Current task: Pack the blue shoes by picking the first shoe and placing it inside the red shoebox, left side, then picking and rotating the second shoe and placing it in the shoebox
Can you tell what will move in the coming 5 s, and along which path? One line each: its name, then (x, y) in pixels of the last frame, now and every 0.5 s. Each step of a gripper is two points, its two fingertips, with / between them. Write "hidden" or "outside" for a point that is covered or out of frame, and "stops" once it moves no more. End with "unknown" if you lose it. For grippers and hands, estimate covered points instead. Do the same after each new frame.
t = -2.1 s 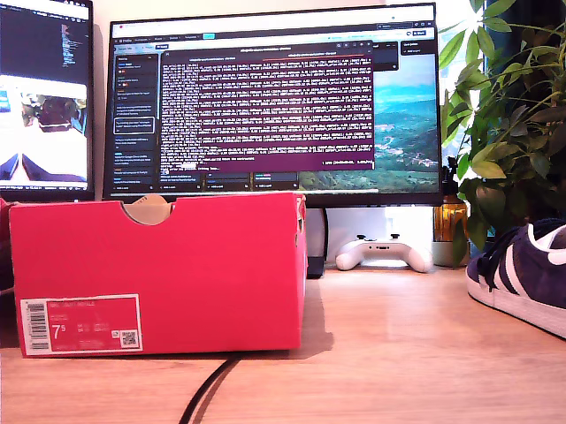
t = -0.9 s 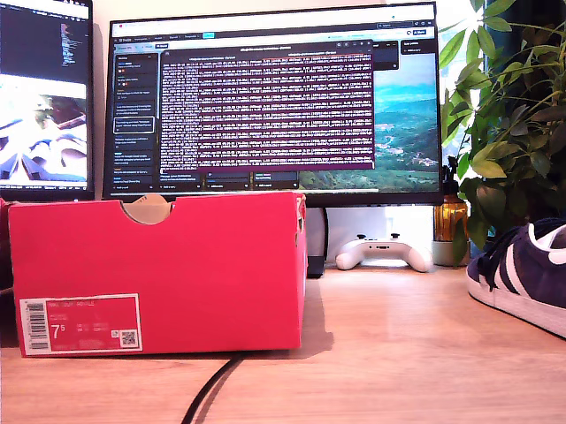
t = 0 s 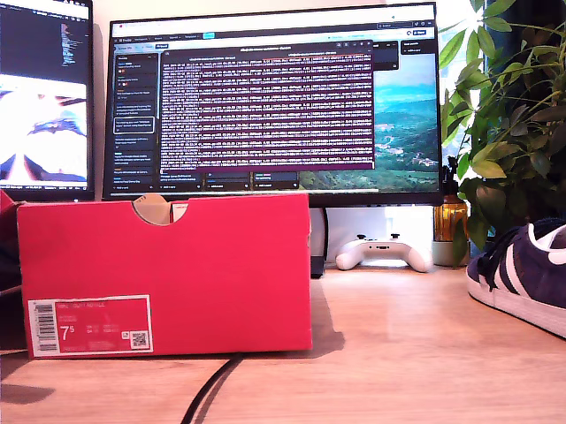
blue sneaker with white stripes: (529, 278) (529, 278) (529, 278) (529, 278) (527, 231) (447, 127) (312, 82) (234, 118) (180, 146) (160, 241) (149, 269)
black robot gripper: outside (518, 200)/(564, 200) (523, 278)/(564, 273) (535, 304)/(562, 297) (524, 245)/(548, 238) (414, 128)/(433, 124) (279, 57)/(298, 58) (198, 90)/(218, 94) (148, 115)/(168, 121) (139, 220)/(158, 225) (114, 240)/(139, 247)

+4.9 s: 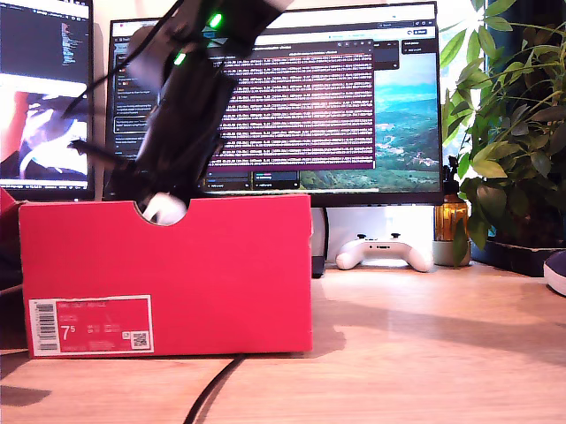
black robot gripper: (118, 246)/(138, 254) (102, 216)/(146, 223) (123, 149)/(177, 167) (213, 117)/(270, 134) (285, 174)/(312, 178) (323, 183)/(357, 185) (390, 178)/(435, 178) (481, 164)/(518, 160) (559, 173)/(564, 168) outside outside

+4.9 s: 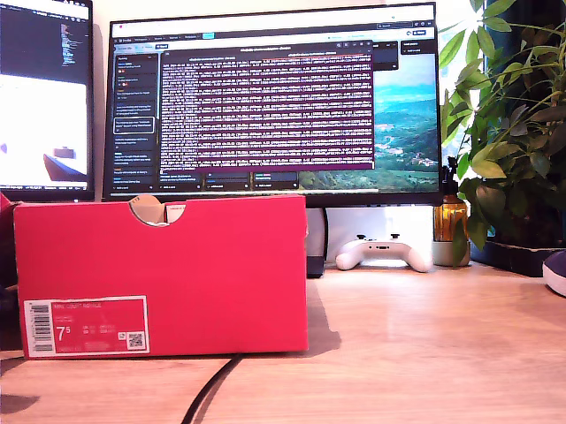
blue sneaker with white stripes: (557, 274) (557, 274) (557, 274) (538, 246) (493, 165) (448, 83) (365, 55) (298, 71) (271, 132) (254, 200) (257, 235)
black robot gripper: outside outside outside outside outside (528, 50)/(544, 57) outside outside outside (270, 153)/(278, 160) (264, 192)/(272, 198)

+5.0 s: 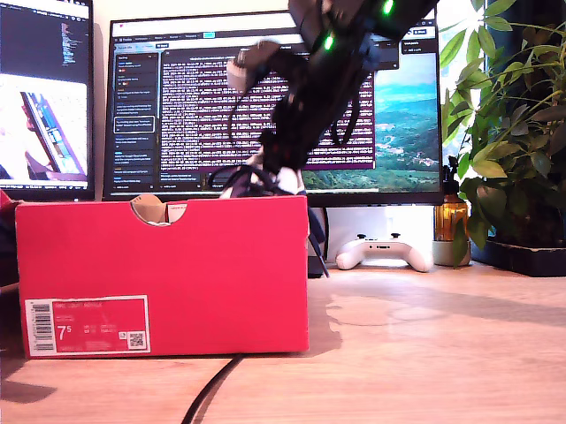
blue sneaker with white stripes: (257, 235) (255, 259) (255, 254) hidden hidden hidden hidden hidden hidden hidden hidden
black robot gripper: (264, 192)/(272, 198) (252, 209)/(261, 216) (253, 185)/(264, 183) (249, 145)/(255, 147) (250, 158)/(255, 159) (291, 160)/(296, 160) outside outside outside outside outside

